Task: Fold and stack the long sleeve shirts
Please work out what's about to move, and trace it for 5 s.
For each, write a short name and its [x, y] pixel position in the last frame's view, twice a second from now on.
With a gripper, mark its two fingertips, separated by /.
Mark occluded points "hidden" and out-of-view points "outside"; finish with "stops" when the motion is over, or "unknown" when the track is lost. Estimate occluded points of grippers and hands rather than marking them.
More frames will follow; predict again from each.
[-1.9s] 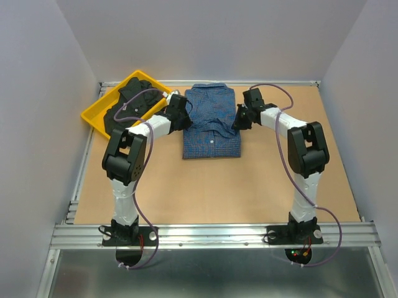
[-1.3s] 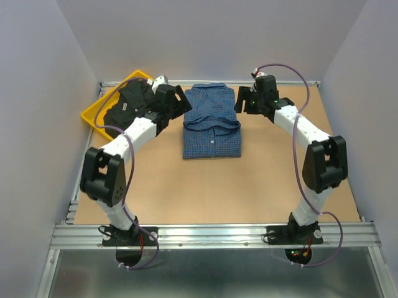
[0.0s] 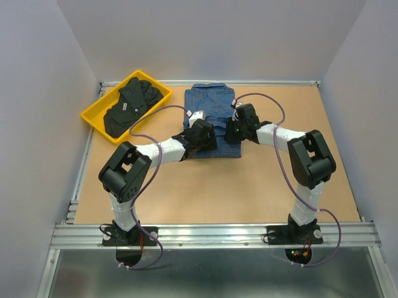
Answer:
robot's left gripper: [201, 146]/[215, 144] [201, 147]/[216, 145] [199, 146]/[214, 143] [186, 131]/[201, 127] [184, 122]/[190, 120] [180, 110]/[185, 109] [180, 127]/[197, 122] [191, 142]/[204, 137] [191, 146]/[203, 140] [190, 148]/[201, 142] [187, 151]/[199, 145]
robot's right gripper: [224, 138]/[229, 138] [215, 116]/[223, 115] [216, 106]/[228, 105] [227, 121]/[237, 121] [223, 134]/[228, 134] [221, 132]/[226, 132] [211, 131]/[224, 132] [202, 137]/[211, 139] [204, 147]/[213, 149] [215, 142]/[224, 146] [219, 141]/[227, 146]

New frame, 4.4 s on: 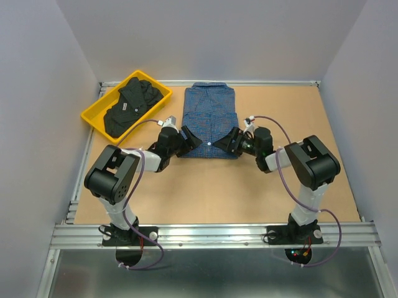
blue checked shirt: [210, 120] [210, 120] [210, 120] [210, 120] [210, 120] [210, 120] [210, 120] [210, 120] [214, 128] [217, 159] [217, 159]
robot's left gripper: [190, 147]/[201, 141] [188, 150]/[200, 144] [188, 124]/[200, 118] [187, 132]/[198, 126] [188, 114]/[199, 108] [187, 119]/[199, 113] [181, 118]/[194, 113] [176, 152]/[185, 148] [204, 164]/[204, 164] [225, 180]/[236, 177] [194, 156]/[206, 153]
robot's right gripper: [213, 143]/[222, 147] [219, 142]/[227, 146] [214, 116]/[222, 120] [215, 123]/[223, 129] [218, 107]/[225, 112] [219, 113]/[226, 119] [216, 108]/[223, 113] [221, 140]/[235, 142] [238, 145]/[253, 147] [248, 147]/[266, 151] [244, 157]/[261, 161]

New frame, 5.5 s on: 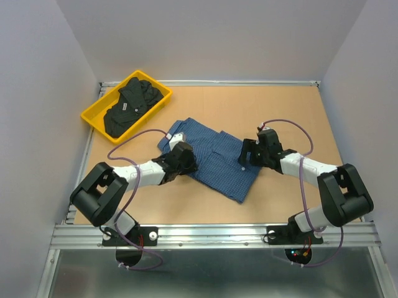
blue checked shirt: [213, 159] [207, 159] [203, 159] [203, 158] [202, 158] [202, 157] [203, 157] [206, 158] [210, 157] [216, 154] [220, 153]
robot's left gripper: [188, 168]/[197, 166] [182, 168]/[200, 166] [230, 182]/[246, 194] [238, 188]/[247, 196] [240, 192]/[240, 192] [241, 186]/[241, 186] [242, 188]/[242, 188] [250, 188]/[250, 188] [234, 175]/[248, 180] [168, 160]/[183, 155] [164, 171]/[175, 164]
robot's right gripper: [238, 160]/[254, 162] [231, 143]/[249, 143] [259, 134]/[280, 141] [265, 147]/[285, 155] [260, 151]/[278, 160] [250, 156]/[263, 167] [242, 161]/[251, 173] [240, 163]/[243, 168] [241, 159]/[242, 160] [243, 144]/[244, 144] [247, 140]/[248, 140]

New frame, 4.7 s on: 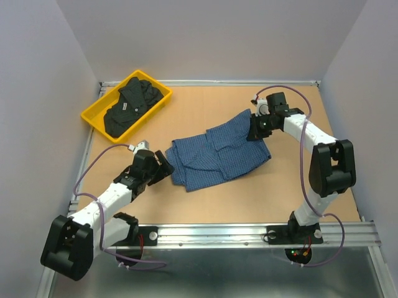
blue checked shirt: [220, 153] [220, 154] [218, 155] [216, 156] [215, 158] [209, 162] [204, 165] stops
robot's left gripper: [160, 175]/[173, 168] [169, 169]/[175, 164] [172, 167]/[175, 165] [178, 166]/[178, 166] [178, 168]/[178, 168] [180, 171]/[180, 171] [181, 174]/[181, 174] [181, 174]/[181, 174] [181, 173]/[181, 173] [179, 175]/[179, 175] [170, 173]/[176, 168]
robot's right gripper: [247, 140]/[249, 139] [246, 141]/[248, 140] [246, 140]/[248, 139] [245, 138]/[247, 138] [240, 134]/[242, 132] [217, 146]/[218, 144] [206, 162]/[208, 159] [200, 163]/[201, 162] [198, 165]/[200, 162] [182, 168]/[191, 160] [202, 155]/[213, 151]

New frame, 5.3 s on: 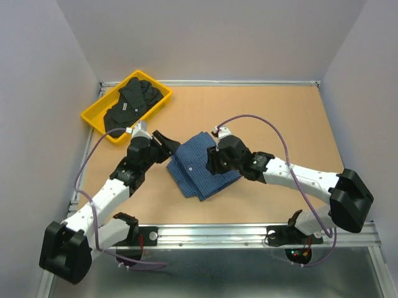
robot's left gripper: [171, 149]/[179, 143] [186, 141]/[193, 137] [175, 158]/[180, 154] [174, 157]/[180, 153] [175, 154]/[183, 150] [194, 149]/[206, 147] [201, 190]/[208, 189] [200, 191]/[207, 190] [198, 194]/[204, 192] stops
robot's right gripper: [207, 165]/[215, 162] [204, 175]/[211, 172] [201, 187]/[207, 184] [209, 166]/[215, 165] [217, 178]/[223, 178] [215, 163]/[226, 161] [220, 158]/[233, 157] [204, 152]/[213, 153] [201, 155]/[209, 158] [194, 138]/[200, 141] [184, 144]/[191, 148]

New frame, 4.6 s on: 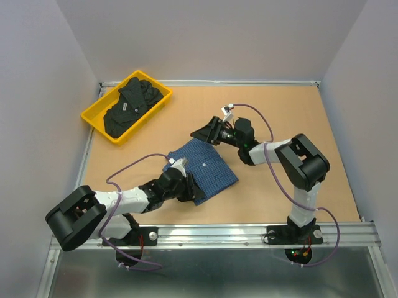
blue checked shirt: [200, 169] [200, 171] [200, 173] [200, 173] [200, 173] [200, 173] [200, 173] [200, 173] [199, 172] [190, 171] [190, 170]
robot's left gripper: [199, 195]/[205, 194] [198, 196]/[204, 195] [197, 198]/[203, 197] [195, 198]/[201, 197] [188, 167]/[195, 164] [182, 154]/[185, 152] [171, 155]/[174, 153] [172, 149]/[179, 145] [178, 165]/[183, 162] [189, 138]/[196, 138] [163, 140]/[179, 134]
robot's right gripper: [190, 135]/[196, 137] [184, 144]/[191, 148] [180, 135]/[188, 139] [185, 131]/[193, 136] [207, 132]/[213, 134] [215, 164]/[220, 165] [219, 178]/[225, 179] [229, 168]/[237, 168] [229, 179]/[234, 179] [193, 204]/[199, 202] [210, 170]/[223, 167]

